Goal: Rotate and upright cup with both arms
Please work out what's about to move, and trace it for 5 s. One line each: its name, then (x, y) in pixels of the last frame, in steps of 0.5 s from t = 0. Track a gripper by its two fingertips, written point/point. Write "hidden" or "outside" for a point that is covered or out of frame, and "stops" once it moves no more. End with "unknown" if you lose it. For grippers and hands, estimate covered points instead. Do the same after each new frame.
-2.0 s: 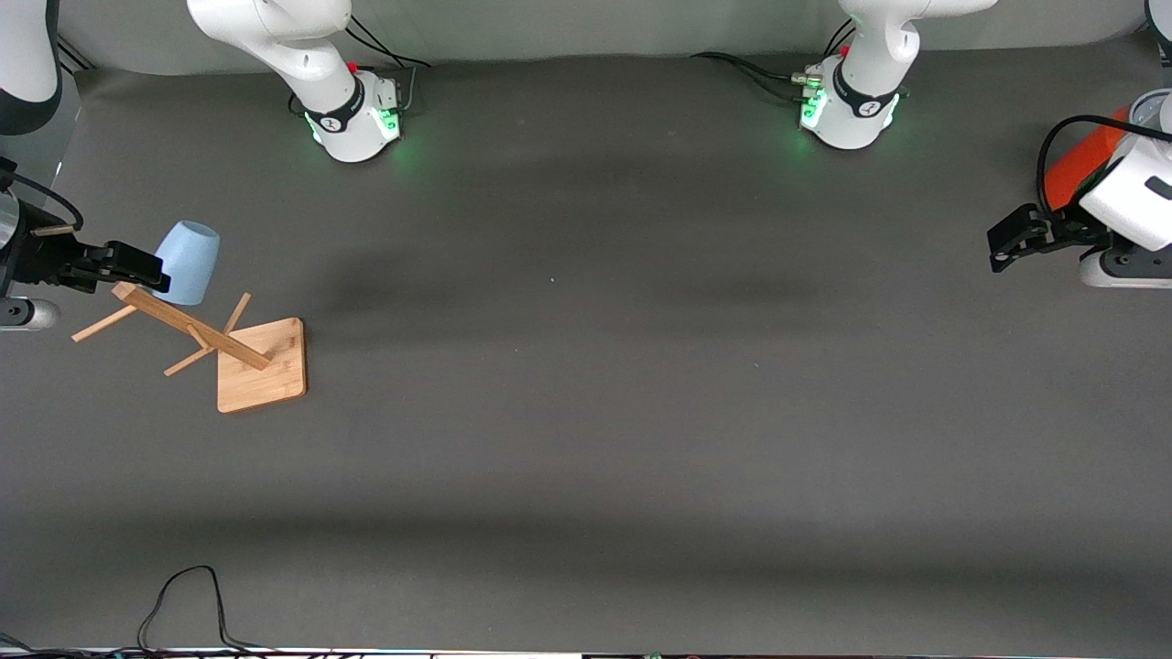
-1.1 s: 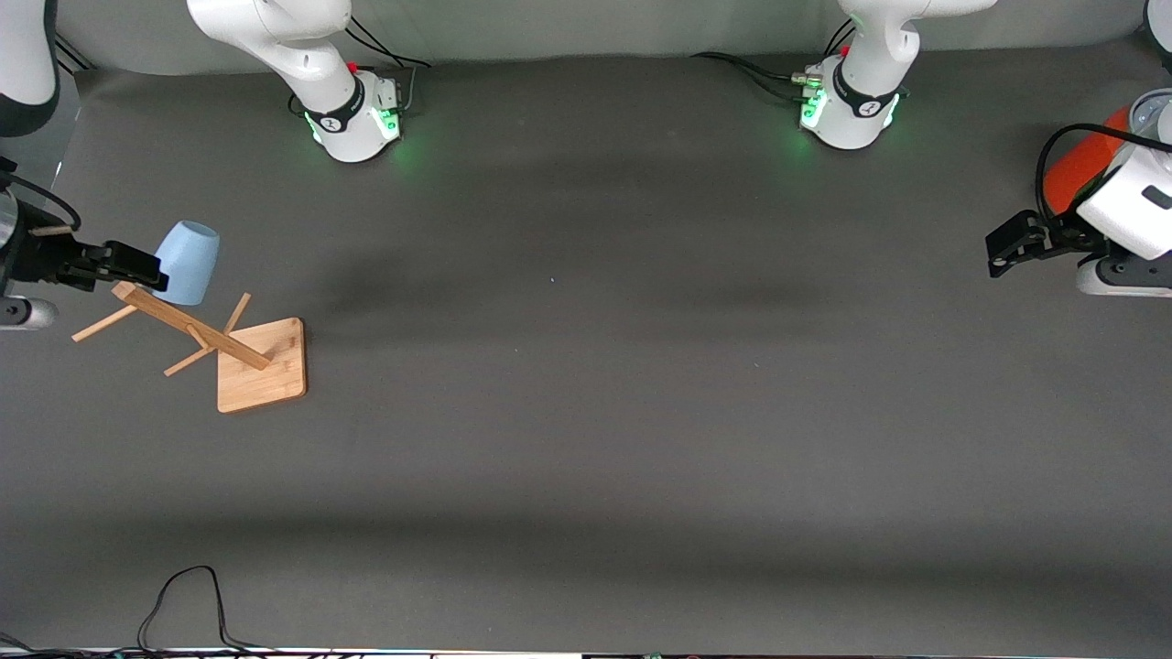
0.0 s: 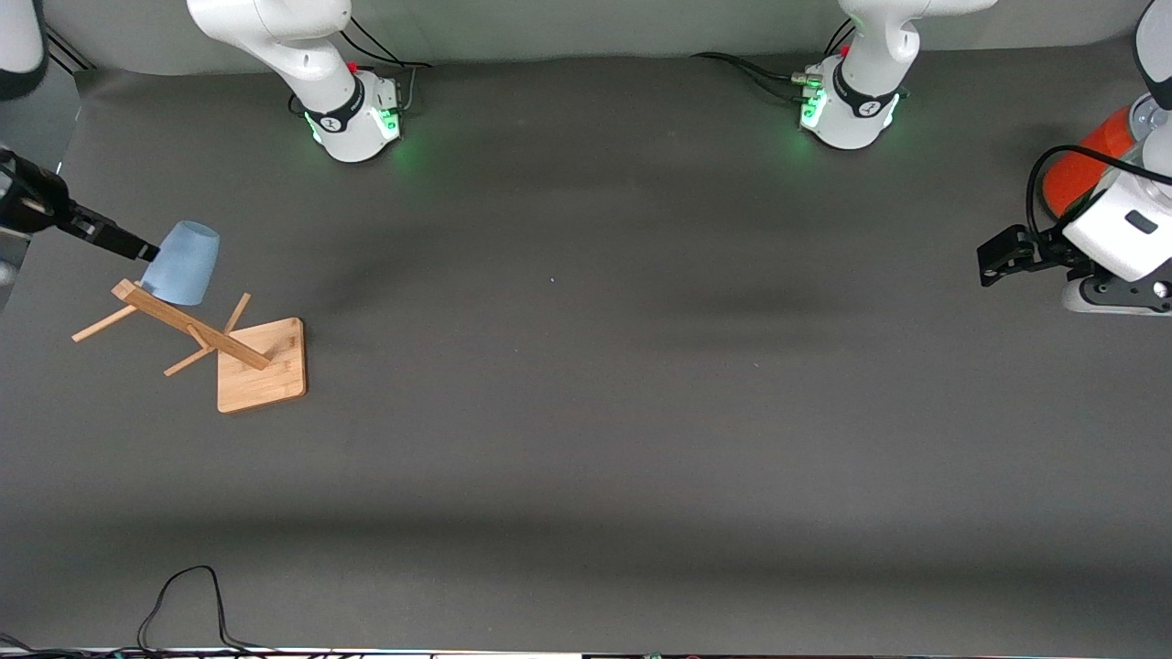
light blue cup: (185, 262) (185, 262) (185, 262) (195, 237) (210, 200) (334, 178) (492, 229) (610, 278) (642, 298) stops
robot's left gripper: (986, 279)/(1066, 282) (985, 280)/(1066, 282) (983, 279)/(1064, 283) (982, 279)/(1063, 283) (979, 280)/(1059, 284) (978, 282)/(1057, 285) (974, 284)/(1052, 288) (971, 285)/(1049, 289) (969, 289)/(1046, 293) stops
robot's right gripper: (106, 228)/(153, 254) (158, 259)/(201, 283) (170, 264)/(207, 284) (167, 254)/(202, 275) (196, 198)/(231, 224) (314, 167)/(345, 201) (500, 213)/(517, 257) (606, 260)/(611, 302) (631, 281)/(633, 318) (635, 281)/(636, 323) (638, 283)/(639, 326)

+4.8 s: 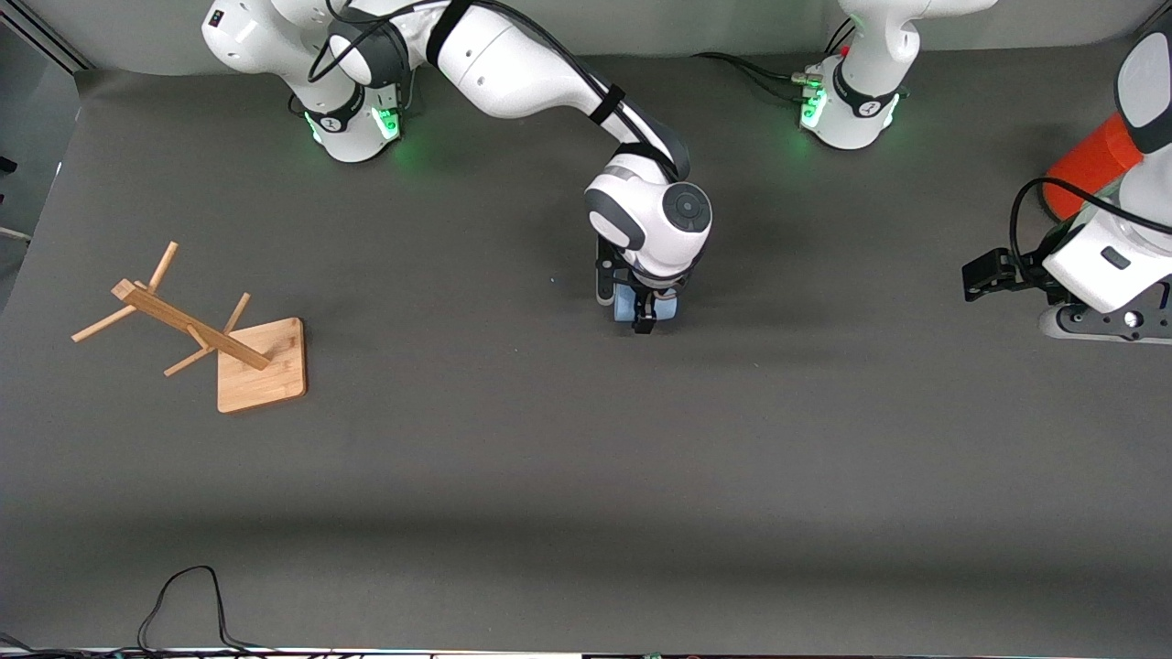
robot's left gripper: (969, 294)/(1046, 298) (959, 301)/(1034, 306) (927, 314)/(998, 320) (903, 315)/(974, 321) (782, 316)/(851, 311) (661, 319)/(721, 307) (610, 301)/(662, 294) (610, 282)/(657, 277) (606, 314)/(649, 313) (620, 325)/(657, 330) (614, 323)/(650, 330)
robot's right gripper: (635, 283)/(636, 326) (631, 263)/(631, 309) (558, 219)/(570, 275) (378, 234)/(417, 290) (192, 242)/(247, 281) (120, 271)/(180, 286) (100, 294)/(164, 297) (100, 307)/(166, 306) stops

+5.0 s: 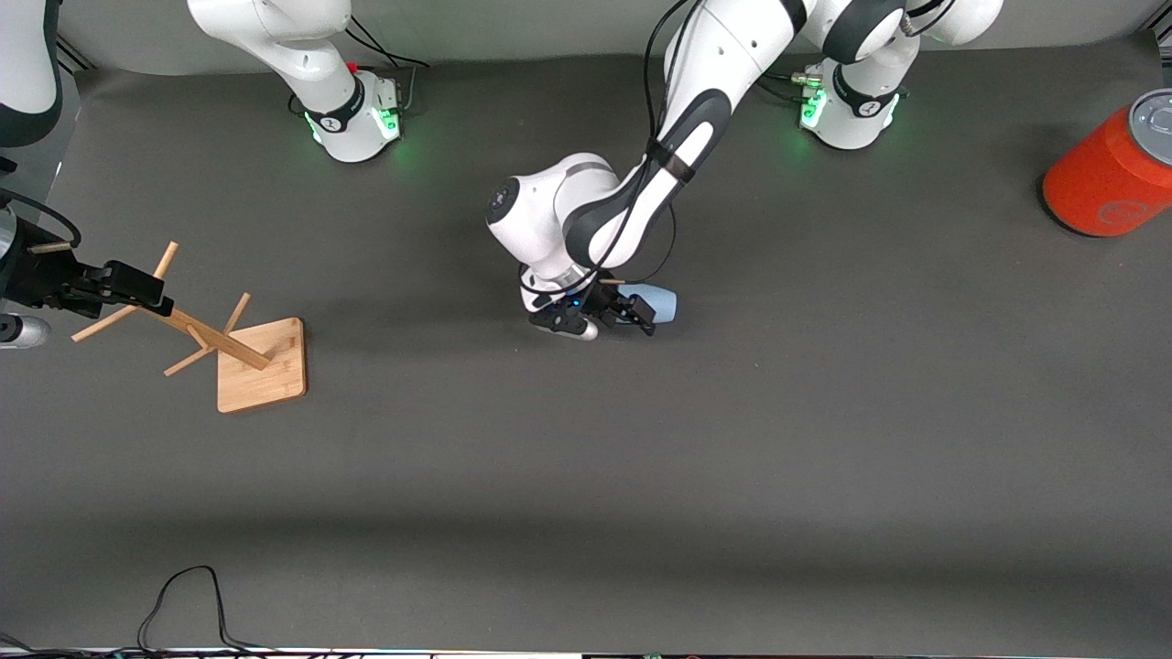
light blue cup: (645, 304) (645, 304) (643, 303) (642, 313) (667, 343) (749, 367) (831, 384) (887, 407) (887, 401) (867, 390) (828, 374)
robot's left gripper: (613, 322)/(649, 330) (599, 299)/(635, 306) (620, 299)/(641, 304) (634, 307)/(641, 308) (661, 347)/(661, 347) (744, 352)/(744, 352) (887, 390)/(887, 390) (905, 415)/(905, 415) (905, 412)/(905, 412) (881, 400)/(881, 400) (840, 383)/(840, 383)

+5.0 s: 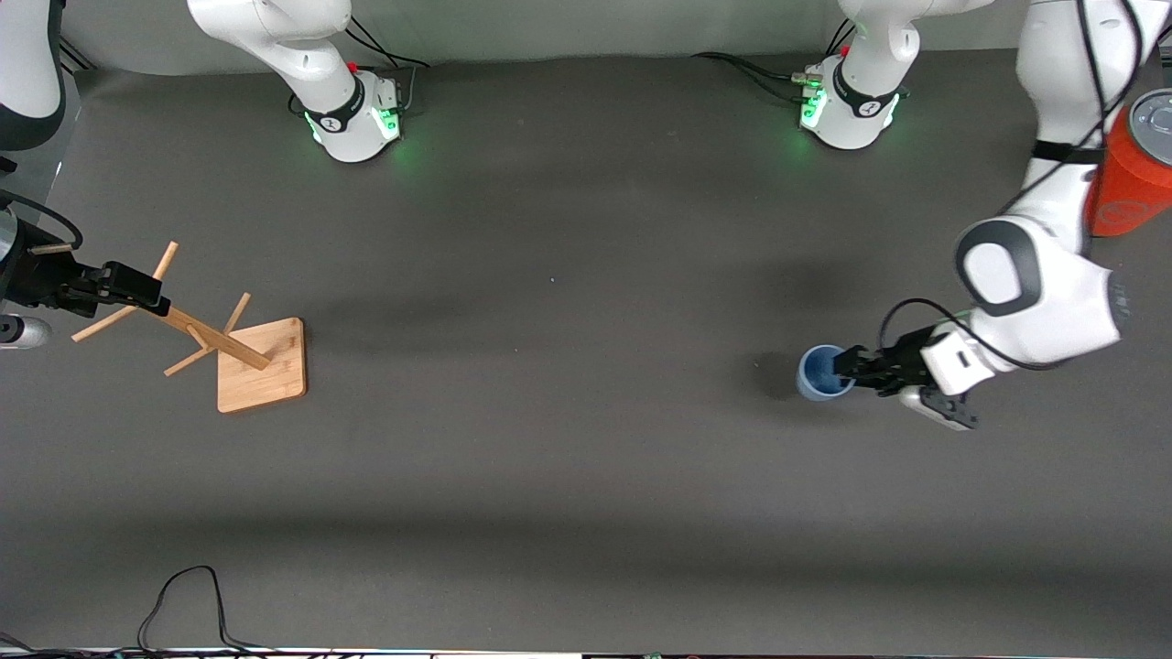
light blue cup: (826, 373) (764, 374) (712, 376) (688, 381) (678, 378) (679, 369) (679, 368) (678, 371) (695, 386) (715, 395) (737, 397)
robot's left gripper: (837, 383)/(837, 383) (770, 384)/(770, 384) (724, 381)/(724, 381) (717, 381)/(728, 383) (711, 378)/(746, 383) (714, 382)/(747, 383) (684, 377)/(714, 368) (687, 376)/(696, 373) (706, 390)/(712, 390) (699, 391)/(706, 394) (733, 405)/(737, 407)

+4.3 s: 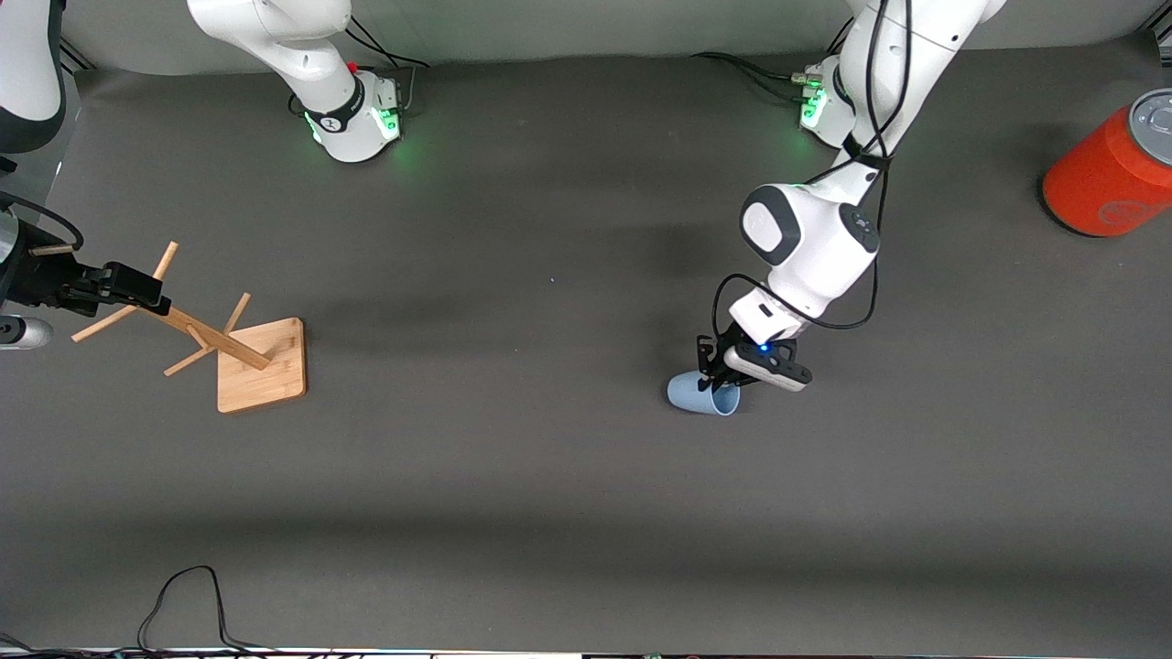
light blue cup: (705, 394) (727, 396) (749, 399) (750, 390) (702, 359) (687, 359) hidden (679, 342) stops
robot's left gripper: (699, 389)/(706, 391) (714, 398)/(720, 402) (757, 409)/(760, 411) (726, 381)/(729, 383) (663, 351)/(666, 351) (651, 355)/(653, 356) (650, 355)/(677, 358) (668, 345)/(725, 347) (768, 362)/(832, 355) (912, 340)/(982, 328) (998, 273)/(1077, 262)

